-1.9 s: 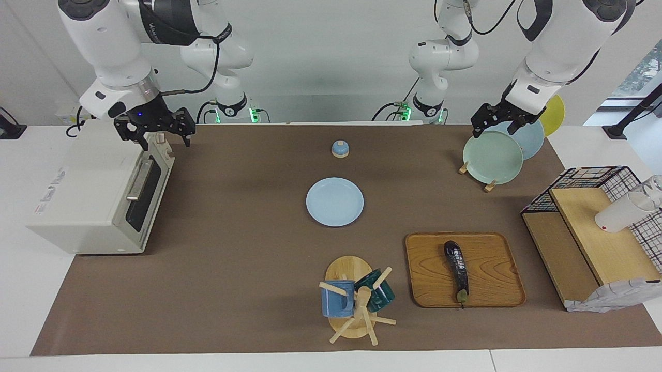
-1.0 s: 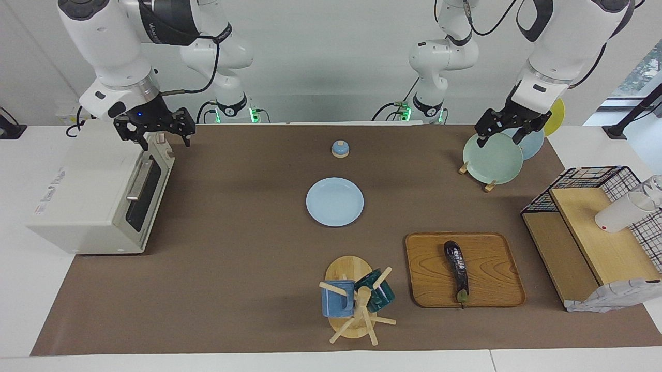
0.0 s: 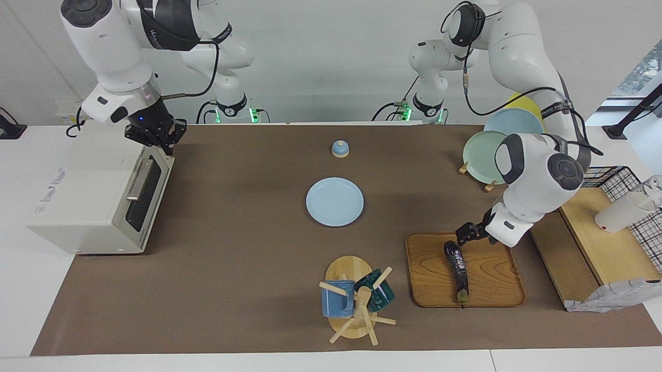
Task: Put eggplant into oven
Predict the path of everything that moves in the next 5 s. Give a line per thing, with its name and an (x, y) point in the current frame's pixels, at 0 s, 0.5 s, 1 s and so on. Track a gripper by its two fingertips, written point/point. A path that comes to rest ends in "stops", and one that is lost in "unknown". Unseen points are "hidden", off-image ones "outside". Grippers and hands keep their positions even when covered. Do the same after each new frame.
dark purple eggplant: (457, 271) (457, 271) (457, 271) (459, 271) (457, 271) (462, 245) (401, 216) (355, 199) (342, 200) (338, 200) (336, 200)
oven door with glass window: (147, 194) (147, 194) (147, 194) (147, 194) (147, 194) (147, 194) (148, 194) (152, 195) (164, 198) (173, 203) (178, 207)
robot's left gripper: (462, 244)/(491, 242) (449, 260)/(478, 260) (443, 261)/(470, 261) (449, 260)/(465, 260) (451, 260)/(463, 260) (455, 235)/(468, 234) (391, 196)/(403, 194) (343, 189)/(354, 188) (333, 194)/(344, 193) (329, 195)/(351, 192) (372, 197)/(400, 192)
robot's right gripper: (168, 152)/(169, 152) (162, 157)/(163, 157) (153, 165)/(153, 165) (150, 169)/(150, 169) (143, 173)/(143, 173) (145, 175)/(145, 175) (144, 175)/(145, 175) (160, 178)/(160, 178) (190, 195)/(191, 195) (203, 208)/(203, 208) (206, 211)/(206, 211)

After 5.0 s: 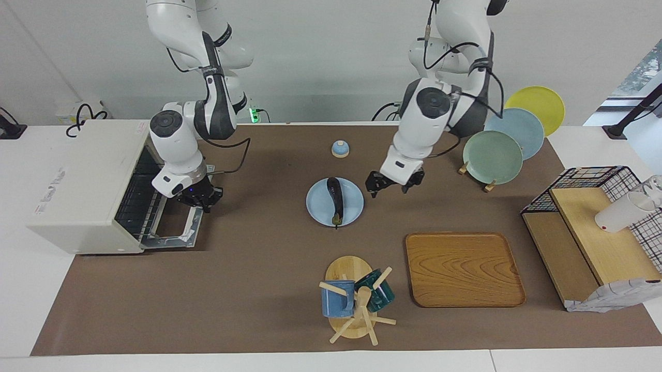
dark purple eggplant: (336, 200) (336, 200) (336, 200) (336, 200) (336, 200) (336, 200) (334, 198) (333, 197) (306, 197) (250, 203) (187, 199)
light blue plate: (335, 202) (335, 202) (335, 202) (335, 202) (335, 202) (334, 201) (332, 199) (330, 198) (304, 197) (242, 201) (183, 193)
robot's left gripper: (375, 197)/(403, 192) (453, 191)/(482, 187) (462, 159)/(493, 154) (460, 142)/(492, 139) (463, 144)/(496, 142) (466, 144)/(498, 141) (473, 145)/(505, 143) stops
robot's right gripper: (206, 211)/(207, 211) (220, 208)/(220, 208) (270, 189)/(281, 189) (349, 179)/(362, 178) (369, 190)/(379, 189) (357, 198)/(370, 196) (357, 200)/(367, 198) (359, 194)/(360, 194) (340, 190)/(341, 190) (273, 200)/(274, 200) (203, 193)/(203, 193)

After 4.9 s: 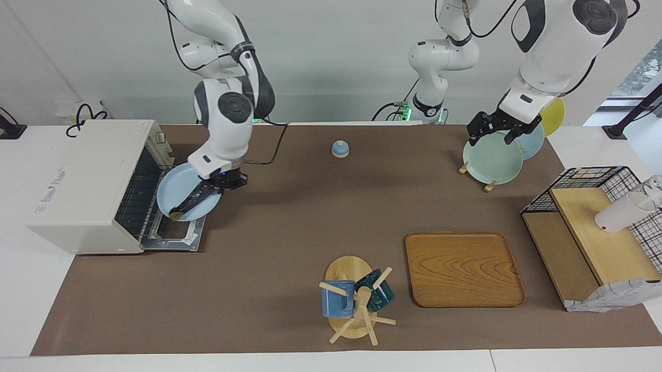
dark purple eggplant: (193, 198) (165, 200) (148, 200) (148, 200) (148, 200) (148, 200) (149, 199) (149, 199) (149, 199) (143, 196) (136, 194)
light blue plate: (189, 192) (163, 195) (147, 196) (147, 196) (147, 196) (147, 196) (147, 196) (147, 196) (147, 196) (139, 194) (130, 193)
oven door with glass window: (179, 209) (179, 209) (179, 209) (179, 209) (179, 209) (179, 209) (179, 209) (179, 209) (179, 209) (172, 203) (161, 198)
robot's right gripper: (222, 192)/(223, 192) (179, 192)/(180, 192) (175, 195)/(176, 195) (171, 191)/(181, 192) (194, 201)/(194, 201) (216, 217)/(216, 217) (218, 215)/(218, 215) (212, 216)/(212, 216) (208, 216)/(208, 216) (202, 211)/(203, 211) (173, 195)/(173, 195)

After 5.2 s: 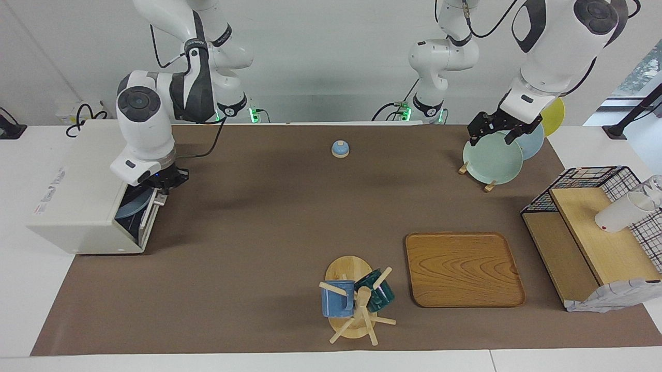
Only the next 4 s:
robot's right gripper: (164, 191)/(165, 191) (146, 184)/(146, 184) (146, 164)/(146, 164) (150, 164)/(160, 163) (137, 158)/(173, 155) (148, 155)/(185, 151) (148, 148)/(186, 145) stops

